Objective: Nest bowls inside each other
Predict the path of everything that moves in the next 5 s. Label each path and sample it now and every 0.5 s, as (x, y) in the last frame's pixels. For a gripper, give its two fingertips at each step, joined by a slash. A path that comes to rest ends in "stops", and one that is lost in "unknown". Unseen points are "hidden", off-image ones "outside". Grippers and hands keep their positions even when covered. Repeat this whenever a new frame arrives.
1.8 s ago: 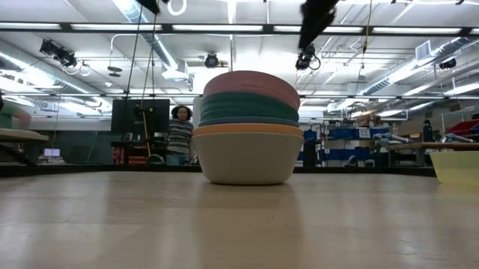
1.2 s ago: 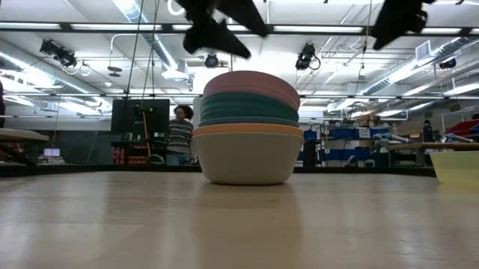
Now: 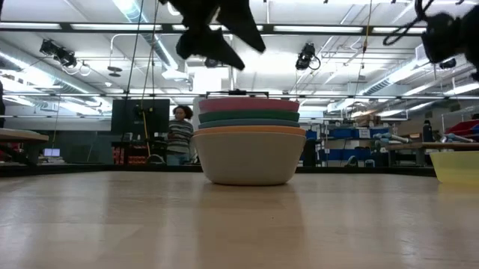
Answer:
translucent yellow bowl: (464, 167) (464, 167) (451, 160) (439, 153) (321, 68) (252, 84) hidden hidden hidden hidden hidden
robot's left gripper: (245, 70)/(264, 54) (253, 6)/outside outside outside outside outside outside outside outside outside outside
robot's right gripper: outside outside outside (427, 141)/(427, 141) (315, 44)/(315, 44) (245, 72)/(245, 72) (244, 72)/(247, 81) (267, 89)/(268, 95) (434, 106)/(425, 110) outside outside

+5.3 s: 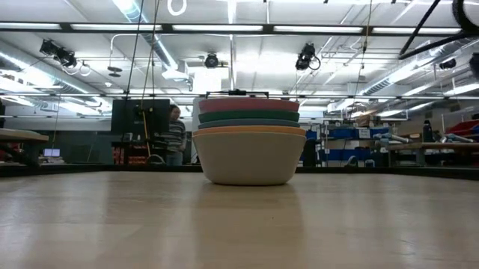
pink bowl: (249, 123) (249, 123) (249, 123) (249, 123) (260, 122) stops
dark green bowl: (249, 133) (249, 133) (249, 133) (249, 133) (260, 132) stops
grey-blue bowl: (249, 142) (249, 142) (249, 142) (249, 142) (259, 141) stops
translucent teal bowl: hidden (408, 111) (281, 54) (256, 87) (260, 107) (260, 96) hidden hidden hidden hidden hidden
robot's right gripper: outside (401, 100)/(401, 100) (278, 33)/(278, 33) (250, 76)/(250, 76) (261, 107)/(261, 107) (251, 69)/(252, 81) (437, 21)/(418, 36) outside outside outside outside

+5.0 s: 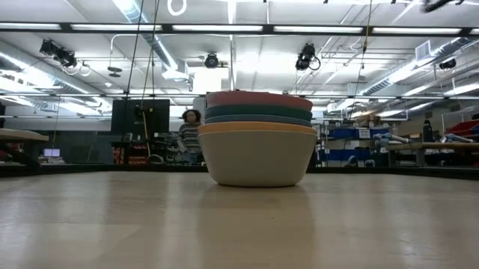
lime green bowl: hidden (354, 39) (280, 48) (266, 89) (257, 100) hidden hidden hidden hidden hidden hidden
robot's left gripper: outside outside outside outside outside outside outside outside outside (86, 22)/outside (89, 66)/(83, 43)
robot's right gripper: outside (388, 62)/(388, 62) (238, 30)/(238, 30) (242, 80)/(242, 80) (231, 96)/(232, 98) (214, 79)/(228, 92) outside outside outside (393, 69)/(394, 73) (397, 94)/(398, 95)

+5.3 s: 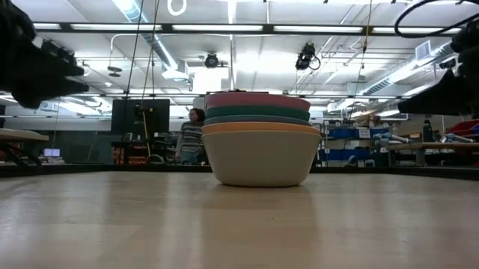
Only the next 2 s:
robot's left gripper: (91, 87)/(85, 71) (95, 110)/(93, 103) (97, 111)/(95, 110) (87, 138)/(78, 138) (77, 146)/(62, 138)
robot's right gripper: (398, 106)/(399, 107) (400, 118)/(401, 120) (401, 130)/(402, 131) (442, 186)/(440, 187) (440, 184)/(439, 185)

